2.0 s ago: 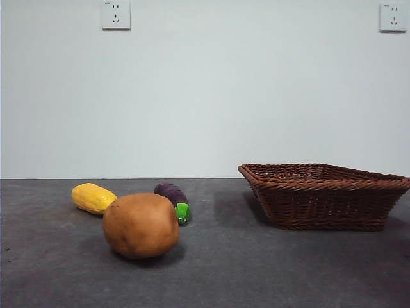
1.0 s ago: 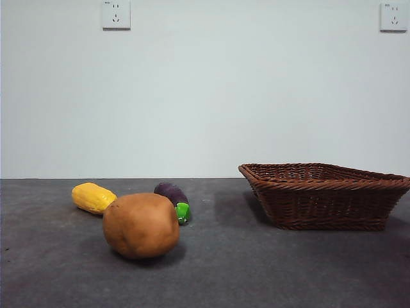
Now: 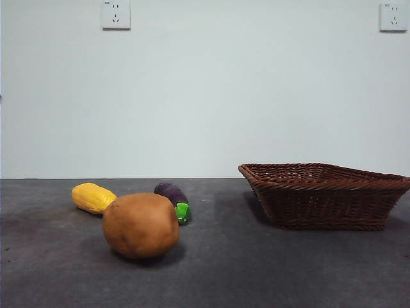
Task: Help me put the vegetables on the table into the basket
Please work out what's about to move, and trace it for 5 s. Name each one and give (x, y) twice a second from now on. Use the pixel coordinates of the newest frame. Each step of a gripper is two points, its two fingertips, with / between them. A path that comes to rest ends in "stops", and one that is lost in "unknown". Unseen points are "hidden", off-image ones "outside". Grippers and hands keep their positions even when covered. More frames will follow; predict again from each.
brown wicker basket: (325, 195) (325, 195) (325, 195) (326, 194) (329, 190) (333, 163) (328, 136) (329, 129) (334, 123) (329, 127) (299, 123)
yellow corn cob: (94, 199) (94, 199) (94, 199) (94, 199) (94, 199) (94, 199) (94, 199) (94, 198) (111, 175) (197, 71) (215, 92)
left gripper: outside (23, 151)/(28, 144) (23, 152)/(29, 145) (16, 147)/(24, 141) (8, 124)/(18, 119) (35, 142)/(67, 127) (56, 183)/(101, 168) (67, 204)/(107, 194) (100, 185)/(125, 176) (182, 80)/(214, 67) (191, 94)/(230, 83)
right gripper: outside outside (354, 128)/(400, 145) (336, 158)/(379, 172) (350, 165)/(367, 168) (359, 142)/(365, 141) (352, 115)/(359, 113) (351, 108)/(358, 106) (355, 101)/(362, 98) (350, 102)/(357, 99) (318, 98)/(326, 95)

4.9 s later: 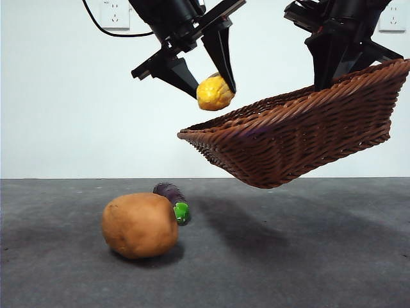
brown wicker basket: (299, 123) (298, 122) (314, 123) (341, 128) (340, 127) (339, 126) (337, 127) (321, 124) (294, 113) (311, 116) (340, 125)
yellow corn cob: (215, 92) hidden hidden (275, 139) (274, 137) (273, 136) (270, 139) (269, 141) hidden (258, 133) (275, 133)
brown potato: (140, 226) (140, 226) (140, 226) (140, 226) (138, 226) (127, 227) (184, 113) (248, 36) (268, 77) (282, 114) (306, 126)
left gripper: (199, 99)/(234, 92) (162, 70)/(210, 48) (126, 72)/(187, 44) (93, 160)/(173, 140) (78, 232)/(173, 210) (86, 245)/(165, 224) (157, 137)/(220, 104) (224, 65)/(283, 22) (235, 88)/(305, 44) (197, 77)/(267, 43) (152, 124)/(211, 106)
right gripper: (318, 98)/(326, 96) (318, 97)/(326, 94) (336, 99)/(343, 96) (369, 104)/(376, 102) (368, 104)/(375, 101) (367, 103)/(374, 100) (364, 103)/(371, 101) (345, 100)/(352, 98) (318, 90)/(326, 87) (336, 93)/(344, 90) (369, 102)/(376, 99)

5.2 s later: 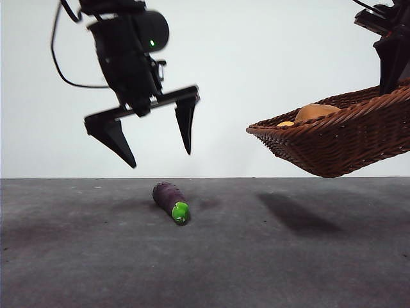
brown wicker basket: (349, 126) (349, 127) (349, 127) (348, 130) (323, 126) (287, 106) (293, 107) (314, 141) (323, 185) (322, 196) (322, 196)
yellow corn cob: (288, 133) (287, 133) (287, 133) (286, 137) (284, 142) hidden hidden (246, 139) (264, 173) (265, 182) (265, 182)
brown potato: (318, 126) (318, 126) (318, 126) (318, 132) (288, 127) (241, 101) (244, 103) (270, 139) (283, 177) (284, 187) (284, 187)
purple eggplant with green stem: (172, 202) (172, 202) (169, 202) (176, 150) (215, 67) (250, 67) (255, 74) hidden hidden hidden hidden
left gripper: (135, 167)/(190, 155) (135, 202)/(189, 197) (143, 202)/(185, 200) (168, 146)/(190, 146) (203, 65)/(230, 61) (236, 67)/(270, 53) (213, 50)/(254, 27) (170, 12)/(215, 0) outside outside outside
right gripper: (381, 104)/(388, 101) (381, 104)/(388, 101) (381, 104)/(388, 101) (379, 106)/(386, 103) (351, 100)/(358, 98) (312, 84)/(320, 82) (318, 85)/(325, 83) (336, 116)/(343, 115) (349, 165)/(356, 165) (355, 119)/(382, 128) outside

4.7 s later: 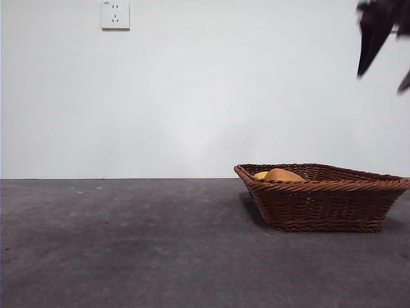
right gripper: (359, 78)/(398, 92) outside outside outside outside outside (403, 41)/(409, 55) (387, 22)/(409, 39) (383, 17)/(409, 35) stops

